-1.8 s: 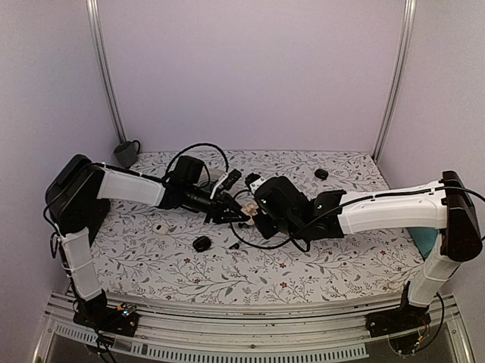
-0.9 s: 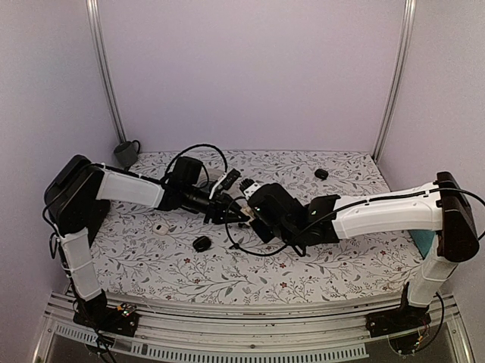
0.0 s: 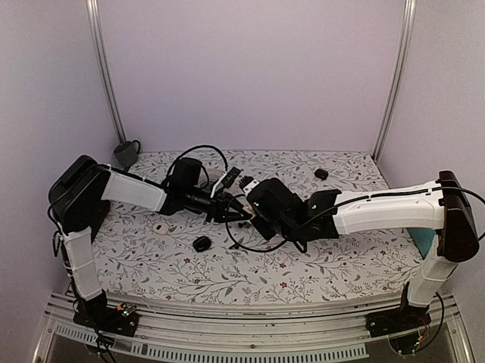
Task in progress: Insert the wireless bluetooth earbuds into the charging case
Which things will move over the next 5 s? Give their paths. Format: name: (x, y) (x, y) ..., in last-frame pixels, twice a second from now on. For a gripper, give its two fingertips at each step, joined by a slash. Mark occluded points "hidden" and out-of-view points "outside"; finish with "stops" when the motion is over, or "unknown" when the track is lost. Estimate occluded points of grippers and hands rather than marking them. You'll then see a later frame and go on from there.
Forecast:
cream charging case: (250, 213) (251, 214) (251, 214) (255, 210) (255, 206) (240, 190) (235, 182) stops
robot's left gripper: (249, 214)/(248, 217) (251, 217)/(250, 220) (252, 216)/(251, 219) (256, 208)/(254, 211) (250, 210)/(250, 213) (236, 193)/(236, 198) (231, 185)/(232, 190) (230, 185)/(231, 190) (230, 186)/(231, 191) stops
robot's right gripper: (259, 213)/(262, 210) (259, 214)/(262, 212) (258, 212)/(261, 209) (247, 211)/(250, 208) (298, 176)/(310, 175) (355, 202)/(367, 210) (349, 205)/(356, 210) (341, 203)/(346, 206) (342, 203)/(351, 205) (343, 206)/(352, 206) (343, 211)/(350, 210)

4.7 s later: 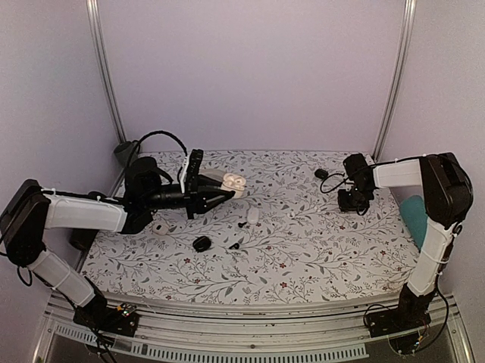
cream charging case: (234, 185) (234, 184) (234, 182) (234, 181) (236, 181) (237, 180) (238, 180) (239, 180) (240, 179) (242, 177) (244, 172)
robot's left gripper: (230, 189)/(231, 195) (230, 188)/(230, 193) (230, 186)/(231, 192) (231, 184)/(232, 190) (232, 184)/(233, 189) (234, 184)/(235, 189) (235, 184)/(236, 189) (235, 185)/(236, 190) (236, 184)/(237, 190) (238, 182)/(240, 186) (241, 179)/(244, 183)
robot's right gripper: (342, 208)/(351, 208) (344, 211)/(350, 210) (345, 211)/(350, 211) (345, 211)/(352, 211) (344, 211)/(351, 211) (345, 213)/(352, 213) (345, 213)/(351, 213) (346, 212)/(351, 213) (344, 212)/(348, 212) (333, 207)/(337, 207) (309, 171)/(313, 171)

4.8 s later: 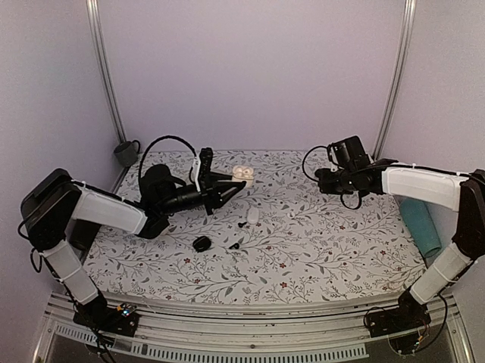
cream charging case: (243, 176) (246, 165) (253, 160) (255, 156) (254, 153) (254, 153) (254, 152) (254, 152) (253, 159) (244, 170) (239, 169)
white earbud: hidden hidden hidden hidden (258, 146) (257, 147) (256, 147) (257, 148) (256, 156) (248, 168) (243, 167)
robot's left gripper: (240, 180)/(242, 185) (244, 167)/(247, 171) (252, 165)/(255, 170) (253, 160)/(256, 165) (254, 157)/(257, 162) (255, 158)/(257, 163) (255, 159)/(258, 164) (255, 158)/(258, 162) (254, 160)/(258, 164) (240, 177)/(244, 180) (235, 171)/(239, 174)
robot's right gripper: (320, 184)/(324, 184) (288, 155)/(292, 155) (274, 138)/(278, 138) (261, 144)/(265, 144) (261, 144)/(264, 143) (259, 145)/(263, 144) (260, 145)/(264, 144) (261, 143)/(265, 142) (269, 152)/(272, 152) (293, 208)/(297, 208) (299, 246)/(303, 246)

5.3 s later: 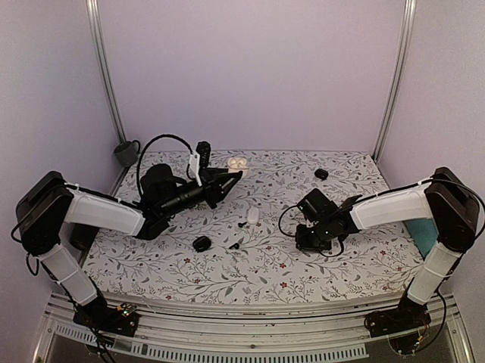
cream charging case: (238, 167) (238, 167) (237, 166) (237, 166) (237, 166) (237, 166) (237, 166) (238, 166) (243, 167) (248, 167) (253, 162)
white earbud: (242, 165) (242, 165) (241, 164) (241, 164) (241, 164) (241, 164) (241, 164) (242, 164) (247, 164) (252, 165) (257, 160)
robot's left gripper: (235, 171)/(238, 175) (235, 172)/(238, 175) (234, 170)/(238, 174) (235, 170)/(238, 174) (235, 170)/(238, 174) (235, 170)/(238, 174) (235, 170)/(238, 174) (235, 171)/(238, 174) (241, 174)/(244, 177) (245, 172)/(248, 175) (252, 167)/(254, 171)
robot's right gripper: (298, 245)/(303, 246) (297, 243)/(306, 243) (297, 246)/(306, 246) (298, 247)/(307, 246) (297, 246)/(304, 246) (298, 247)/(305, 246) (299, 246)/(303, 245) (298, 228)/(302, 227) (285, 178)/(290, 178) (269, 146)/(273, 146) (260, 141)/(264, 141)

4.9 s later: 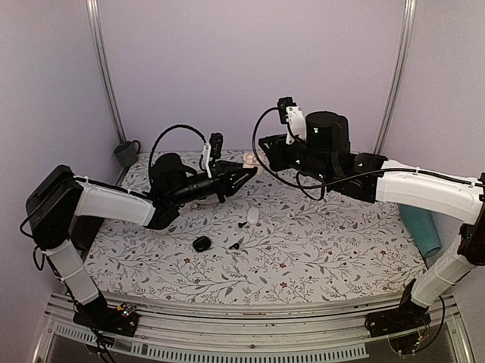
white earbud: (257, 160) (258, 160) (258, 160) (258, 160) hidden hidden hidden hidden hidden (252, 151) (253, 158)
white earbud: hidden (255, 153) (255, 155) (254, 155) (254, 157) (254, 157) (254, 157) (253, 157) (250, 156) (245, 152) (246, 158)
robot's left gripper: (251, 168)/(254, 171) (252, 167)/(255, 170) (252, 167)/(255, 170) (252, 167)/(255, 170) (252, 166)/(255, 169) (251, 165)/(254, 168) (251, 165)/(254, 168) (251, 164)/(253, 167) (250, 164)/(253, 167) (247, 158)/(249, 162) (247, 164)/(249, 168)
robot's right gripper: (260, 142)/(265, 141) (258, 150)/(263, 149) (258, 153)/(263, 152) (259, 153)/(264, 152) (258, 154)/(262, 153) (258, 153)/(263, 152) (259, 153)/(264, 152) (260, 153)/(265, 152) (256, 158)/(264, 156) (254, 166)/(264, 163) (263, 167)/(276, 164)

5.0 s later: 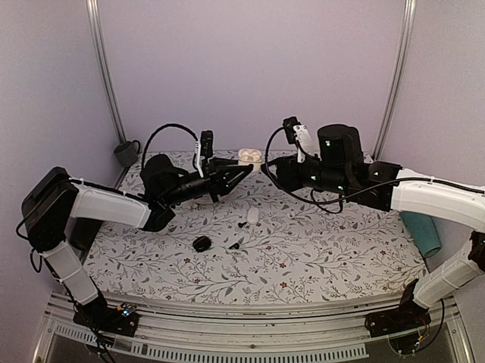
cream charging case: (249, 160) (250, 171) (249, 176) (250, 179) (249, 176) (249, 171) stops
white earbud: (253, 157) (254, 169) (254, 174) hidden hidden hidden hidden hidden hidden hidden hidden
white earbud: (246, 157) (247, 167) (246, 172) hidden hidden hidden hidden hidden hidden hidden hidden
robot's left gripper: (247, 164)/(249, 168) (246, 175)/(247, 180) (247, 179)/(247, 185) (247, 179)/(247, 185) (247, 176)/(247, 181) (247, 172)/(247, 176) (250, 173)/(250, 176) (251, 172)/(251, 175) (252, 172)/(251, 175) (252, 172)/(251, 174) (249, 168)/(250, 178)
robot's right gripper: (263, 167)/(276, 164) (270, 164)/(279, 161) (259, 164)/(266, 162) (251, 169)/(252, 171) (254, 165)/(257, 165) (257, 173)/(262, 170) (257, 171)/(260, 169) stops

